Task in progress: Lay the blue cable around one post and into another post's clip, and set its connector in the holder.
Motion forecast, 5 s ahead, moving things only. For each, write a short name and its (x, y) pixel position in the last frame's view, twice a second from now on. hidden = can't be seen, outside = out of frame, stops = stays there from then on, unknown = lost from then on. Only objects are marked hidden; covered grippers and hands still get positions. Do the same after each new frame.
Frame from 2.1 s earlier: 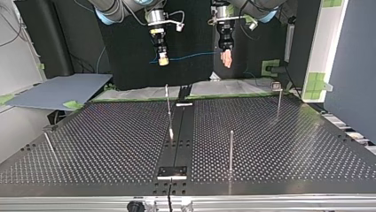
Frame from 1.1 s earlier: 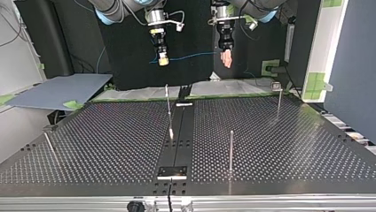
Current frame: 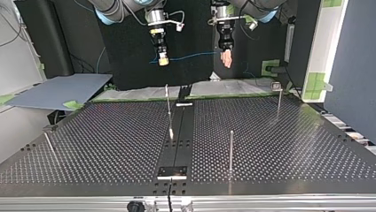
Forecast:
robot's left gripper: (226, 57) (226, 57) (226, 57) (226, 57) (226, 57) (226, 57) (226, 57) (226, 57) (226, 57) (226, 57) (226, 47)

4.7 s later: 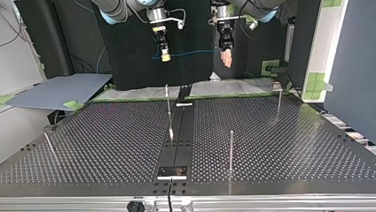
blue cable: (193, 52) (192, 49) (189, 47) (184, 53) (183, 66) (183, 80) (189, 93) (194, 106) (197, 118) (200, 132) (203, 149)
robot's left gripper: (226, 57) (225, 43) (221, 36) (211, 38) (210, 53) (217, 71) (234, 86) (257, 108) (261, 128) (267, 143) (274, 167)
robot's right gripper: (166, 57) (166, 57) (165, 57) (160, 63) (156, 76) (147, 92) (138, 104) (148, 112) (153, 118) (145, 129) (145, 144)

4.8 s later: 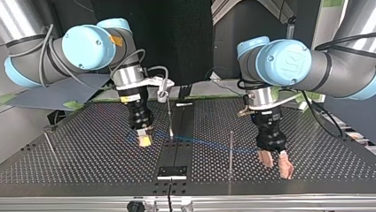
blue cable: (203, 142) (203, 159) (203, 154) (198, 145) (193, 145) (190, 142) (188, 139) (187, 135) (187, 123) (188, 116) (188, 112)
robot's left gripper: (274, 159) (282, 178) (277, 168) (257, 149) (250, 143) (249, 143) (249, 144) (249, 144) (252, 143) stops
robot's right gripper: (147, 136) (143, 153) (146, 150) (145, 142) (135, 136) (131, 126) (130, 117) (125, 106) (129, 89) (131, 72) (129, 59)

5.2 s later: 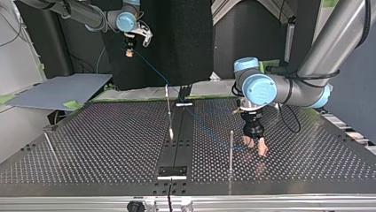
blue cable: (189, 111) (189, 110) (187, 114) (189, 110) (194, 111) (199, 111) (204, 112) (208, 114) (212, 114) (216, 116) (217, 117)
robot's right gripper: (130, 51) (125, 45) (120, 48) (122, 44) (126, 41) (128, 34) (127, 39) (124, 45) (125, 53) (123, 59) (119, 70)

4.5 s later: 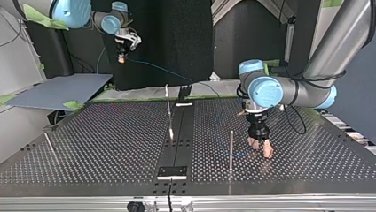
robot's left gripper: (260, 145) (259, 145) (259, 145) (259, 144) (259, 142) (257, 136) (252, 134) (253, 130) (257, 130) (251, 127) (249, 128)
robot's right gripper: (123, 59) (119, 70) (112, 77) stops

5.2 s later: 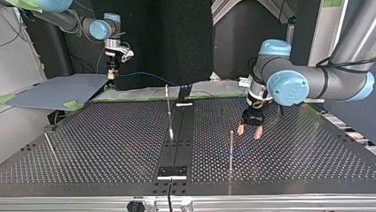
robot's left gripper: (249, 129) (250, 124) (253, 114) (256, 96) (234, 80) (222, 63) (217, 43) (203, 40) (179, 42) (177, 55) (182, 59)
robot's right gripper: (113, 75) (113, 75) (113, 75) (114, 74) (115, 75) (117, 75) (119, 75) (121, 73) (122, 75) (117, 78) (119, 79)

